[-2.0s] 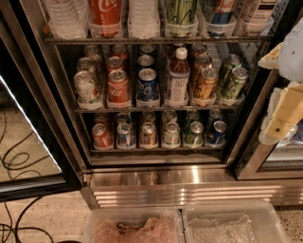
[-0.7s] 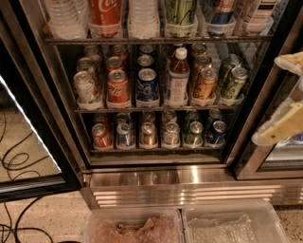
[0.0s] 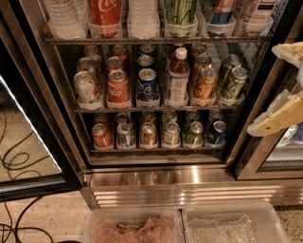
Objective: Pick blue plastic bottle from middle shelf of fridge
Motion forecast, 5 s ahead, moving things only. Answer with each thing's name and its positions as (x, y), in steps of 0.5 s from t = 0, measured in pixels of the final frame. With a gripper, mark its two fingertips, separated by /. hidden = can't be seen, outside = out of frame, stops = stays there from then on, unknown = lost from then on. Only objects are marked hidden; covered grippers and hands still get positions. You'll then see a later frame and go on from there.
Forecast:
robot gripper with yellow fingers: (249, 131)/(273, 49) (229, 128)/(265, 57) (193, 136)/(242, 84) (187, 138)/(239, 89) (172, 141)/(228, 102) (162, 147)/(218, 124) (159, 141)/(219, 123) (168, 132)/(231, 123) (198, 123)/(264, 128) (208, 123)/(274, 132) (194, 136)/(258, 135)

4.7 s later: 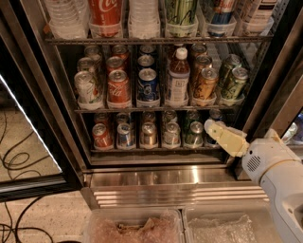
robot gripper with yellow fingers: (206, 124)/(271, 131) (188, 142)/(252, 138) (178, 146)/(243, 137) (173, 144)/(236, 132) (161, 141)/(224, 125) (154, 136)/(217, 116) (150, 135)/(214, 114) (147, 133)/(211, 113) (143, 128)/(208, 112) (146, 124)/(203, 111) (153, 115)/(190, 108)

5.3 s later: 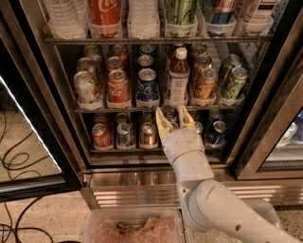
robot gripper with yellow fingers: (158, 109)/(180, 106) (143, 109)/(187, 98) (142, 108)/(186, 97) (149, 106)/(182, 99) (158, 104)/(178, 100) (156, 100)/(184, 96) (144, 104)/(193, 94) (151, 98)/(188, 93) (156, 94)/(188, 91) (159, 91)/(190, 89) (158, 88)/(195, 85)

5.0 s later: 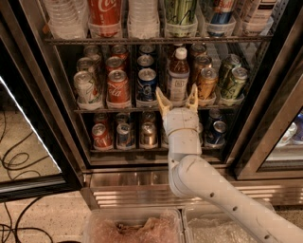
tea bottle with blue label: (178, 78) (178, 78) (178, 78) (178, 78) (178, 78) (177, 78) (177, 78) (177, 75) (177, 81) (178, 84) (178, 84)
robot gripper with yellow fingers: (158, 88)/(195, 85) (159, 85)/(193, 82) (160, 82)/(191, 79) (162, 80)/(190, 78) (164, 80)/(189, 78) (164, 80)/(189, 78) (163, 80)/(188, 78) (163, 76)/(189, 74) (163, 79)/(189, 78) stops

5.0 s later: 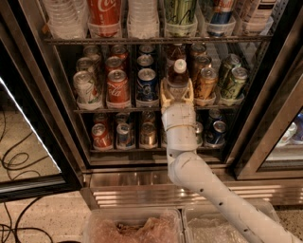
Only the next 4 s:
tea bottle with blue label: (178, 84) (178, 84) (178, 77) (184, 69) (198, 65) (205, 63) (198, 67) (181, 96) (166, 130)
tea bottle with pinkish label: (175, 64) (175, 64) (175, 67) (176, 73) (177, 77) stops
robot gripper with yellow fingers: (163, 80)/(190, 80) (163, 79)/(191, 78) (163, 76)/(192, 71) (167, 74)/(198, 64) (181, 74)/(213, 61) (189, 75)/(220, 60) (183, 81)/(214, 63) (166, 109)/(197, 90) (151, 144)/(180, 122)

